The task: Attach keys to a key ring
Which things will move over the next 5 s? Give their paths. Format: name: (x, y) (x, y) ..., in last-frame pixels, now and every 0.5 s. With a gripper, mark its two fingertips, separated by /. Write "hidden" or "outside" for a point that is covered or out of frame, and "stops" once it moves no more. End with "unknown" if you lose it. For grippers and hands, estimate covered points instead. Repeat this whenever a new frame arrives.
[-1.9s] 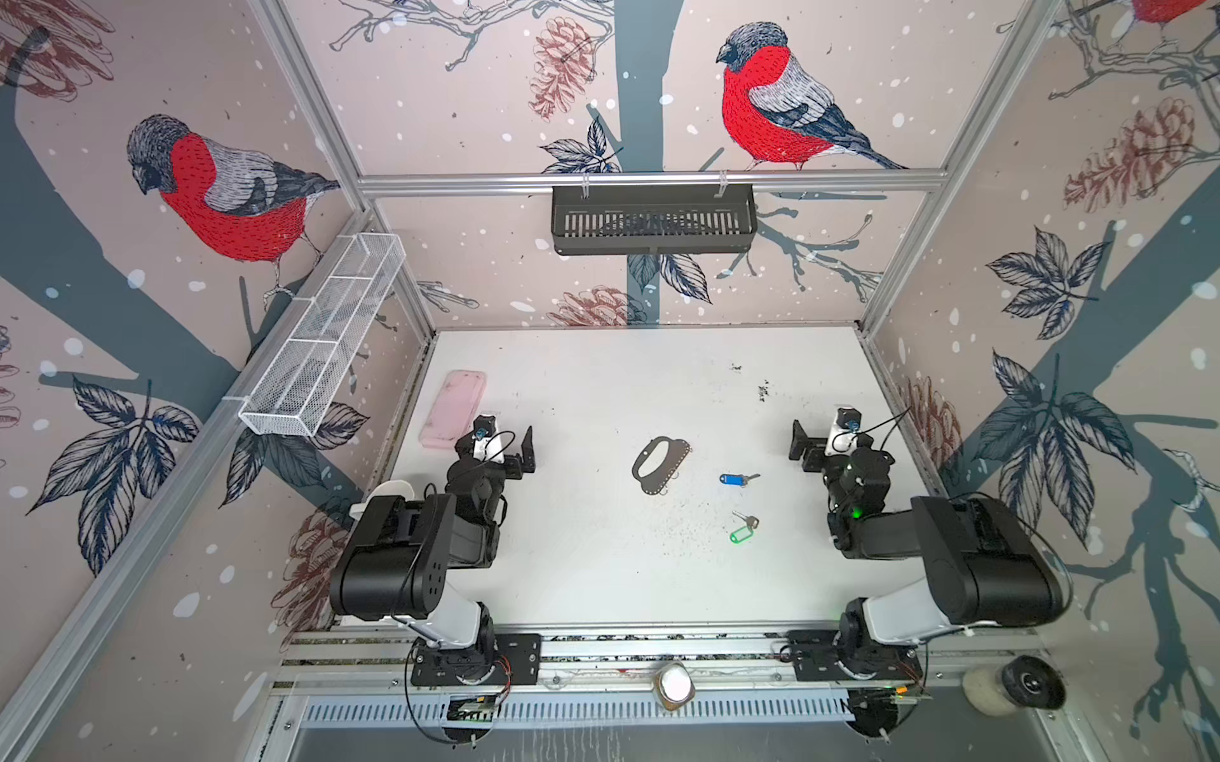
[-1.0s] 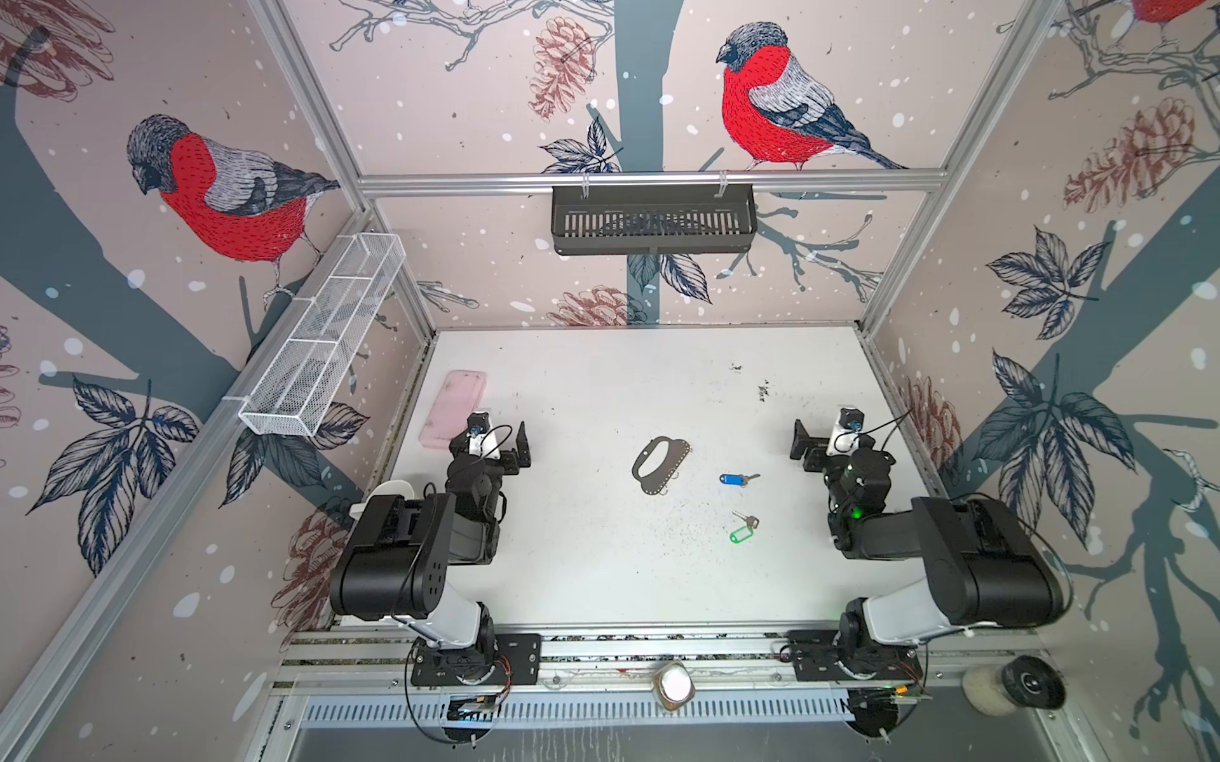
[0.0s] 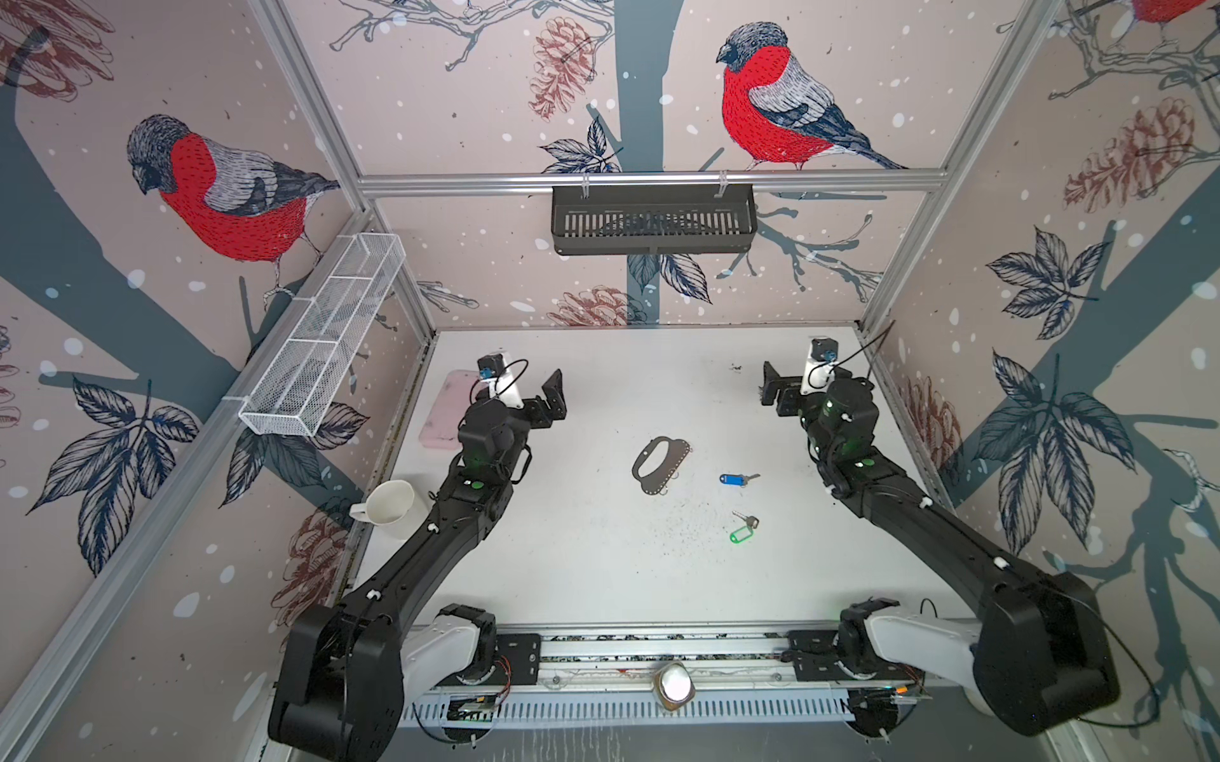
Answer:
metal key holder plate with rings: (660, 465) (660, 465) (660, 465) (660, 465) (660, 465) (660, 465) (660, 465) (660, 461) (662, 451) (663, 442) (663, 430)
robot's left gripper: (513, 377)/(558, 373) (587, 429)/(622, 426) (603, 440)/(636, 438) (600, 440)/(633, 438) (599, 439)/(632, 438) (599, 440)/(632, 438) (599, 440)/(631, 439) (599, 439)/(631, 438) (596, 427)/(630, 426) (599, 415)/(632, 417) (609, 409)/(642, 414)
robot's right gripper: (767, 364)/(818, 362) (727, 401)/(757, 395) (688, 439)/(706, 433) (663, 475)/(680, 467) (660, 491)/(671, 486) (664, 490)/(670, 487) (663, 489)/(667, 487) (662, 487)/(663, 487) (669, 469)/(670, 468) (673, 443)/(674, 443) (673, 417)/(673, 417)

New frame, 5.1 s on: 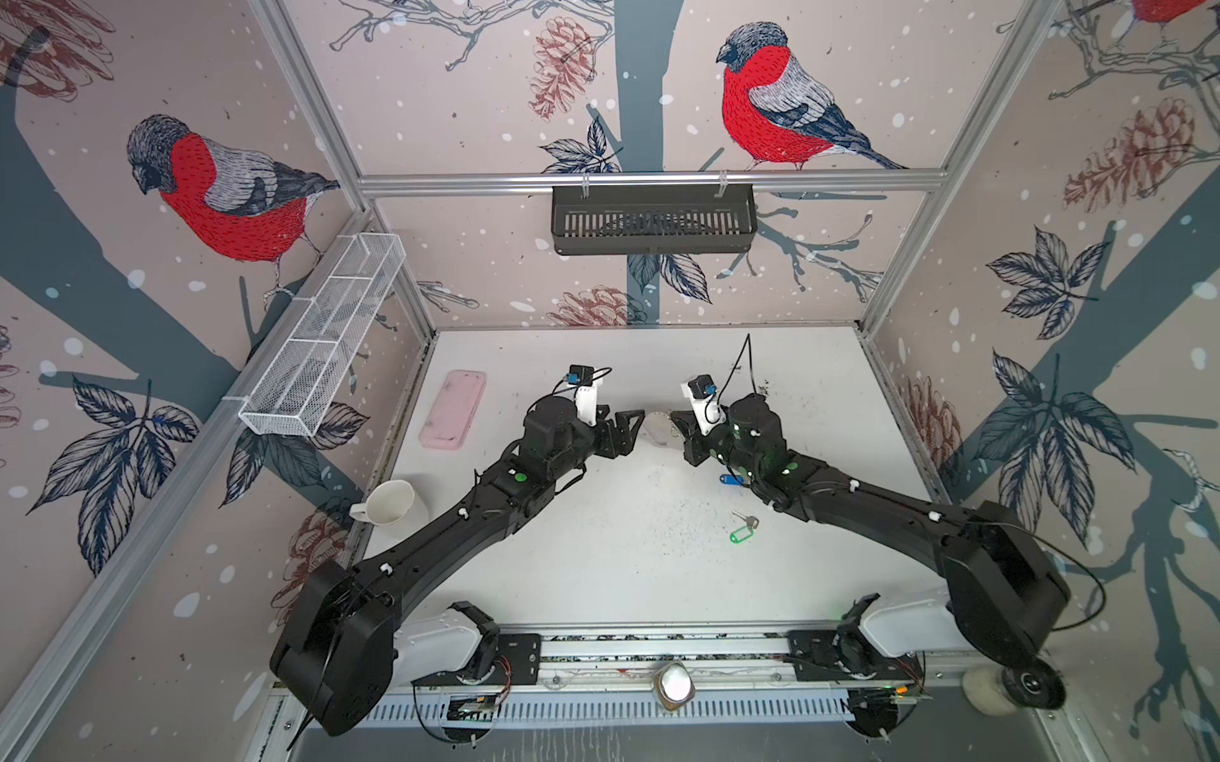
metal key holder plate with rings: (663, 429) (665, 432) (664, 427) (663, 423) (663, 423) (665, 424) (662, 423) (649, 422) (640, 429) stops
robot's left gripper: (611, 408)/(643, 414) (619, 402)/(651, 412) (628, 398)/(658, 410) (645, 403)/(657, 409) (655, 405)/(656, 406) (655, 409)/(655, 409) (651, 405)/(652, 405) (641, 404)/(641, 404) (637, 406)/(637, 406) stops
robot's right gripper: (673, 416)/(673, 415) (673, 405)/(674, 405) (670, 406)/(671, 406) (673, 399)/(673, 398) (673, 396)/(673, 395) (673, 395)/(673, 394) (667, 390)/(668, 389) (658, 390)/(658, 390) (655, 395)/(655, 395) (651, 398)/(652, 398) (647, 401)/(647, 401)

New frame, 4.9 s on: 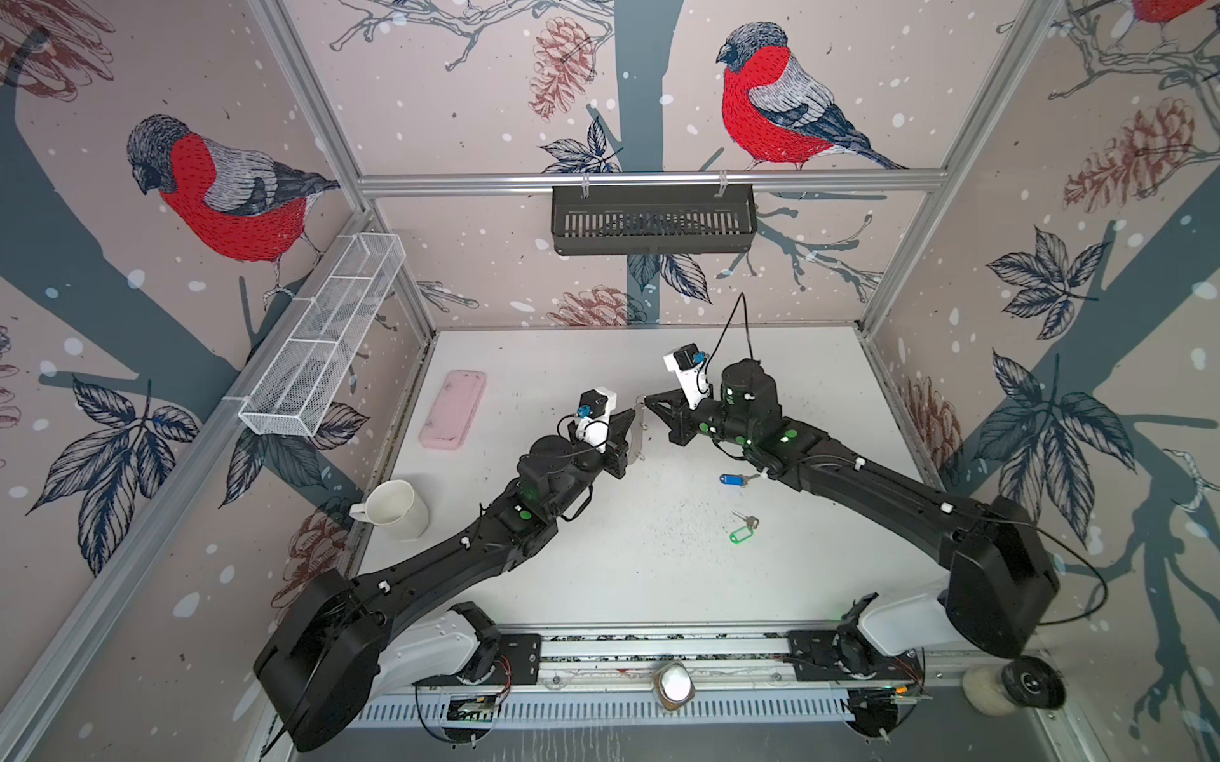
metal key holder plate with rings: (633, 434) (631, 436) (658, 406) (657, 406) (645, 406) (674, 390) (667, 391) (661, 408) stops
robot's left gripper: (633, 412)/(633, 412) (632, 409)/(633, 409) (621, 390)/(629, 394) (613, 375)/(624, 379) (628, 367)/(635, 371) (653, 376)/(658, 380) (660, 380)/(665, 385) (660, 379)/(664, 385) (656, 378)/(659, 382) stops
robot's right gripper: (647, 401)/(648, 400) (646, 405)/(647, 404) (650, 399)/(651, 399) (659, 389)/(660, 389) (667, 376)/(668, 376) (676, 367)/(676, 367) (672, 367)/(672, 367) (664, 370)/(664, 370) stops

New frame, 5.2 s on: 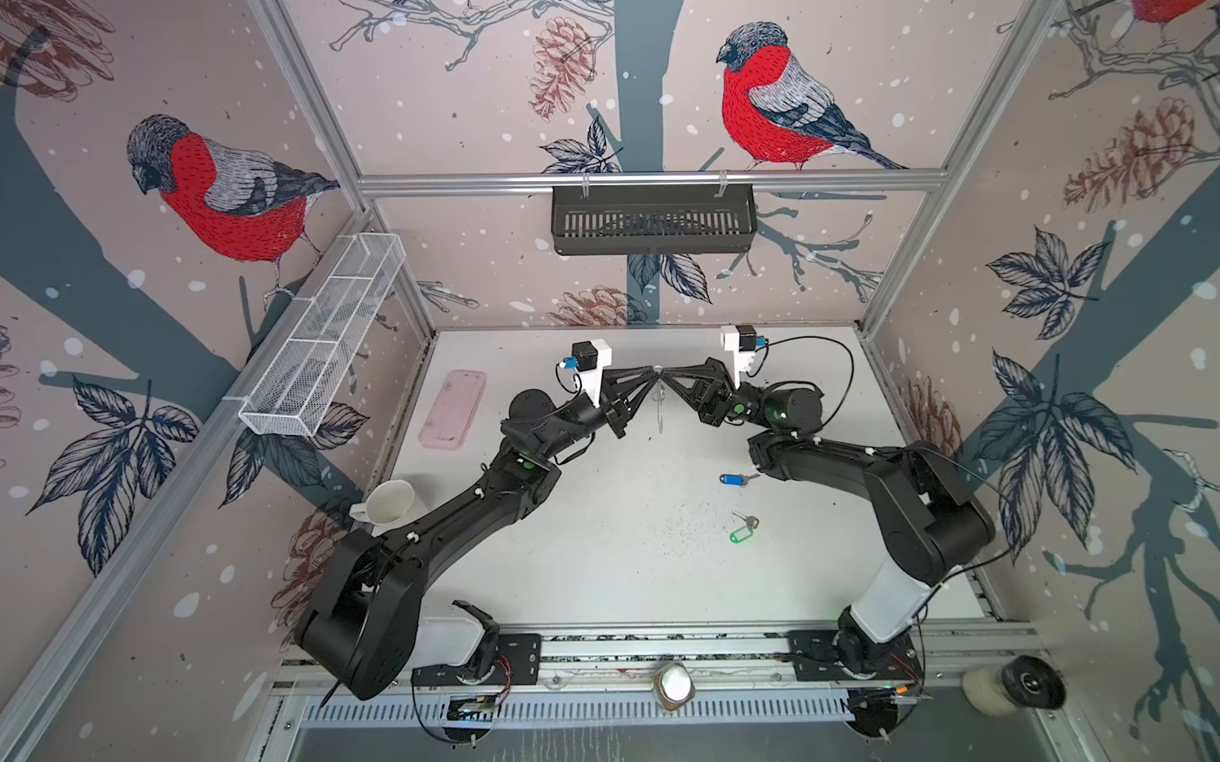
metal key holder plate with rings: (660, 402) (660, 401) (658, 407) (661, 423) stops
robot's left gripper: (654, 371)/(658, 376) (657, 375)/(657, 375) (651, 381)/(651, 381) (652, 401)/(652, 401) stops
robot's right gripper: (662, 375)/(661, 375) (663, 376)/(662, 373) (681, 372)/(690, 359) (711, 416)/(730, 413) (736, 481)/(756, 484) (742, 507)/(762, 512) (748, 523)/(759, 527) stops

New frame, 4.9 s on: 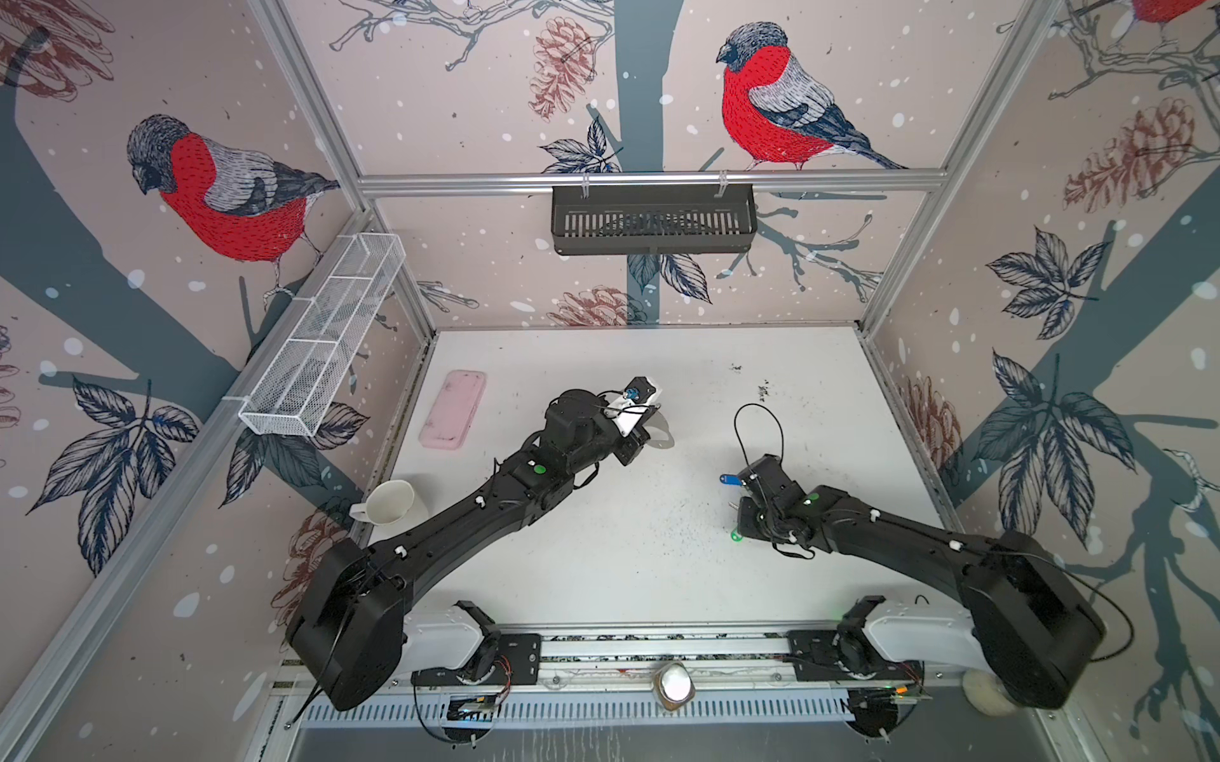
key with green tag: (742, 530) (741, 516) (740, 503) (719, 442) (692, 427) (673, 419) (676, 417) (678, 416) hidden hidden hidden
robot's right gripper: (746, 520)/(754, 522) (747, 517)/(750, 517) (743, 480)/(744, 480) (724, 430)/(725, 430) (693, 414)/(694, 413) (676, 405)/(677, 405) stops

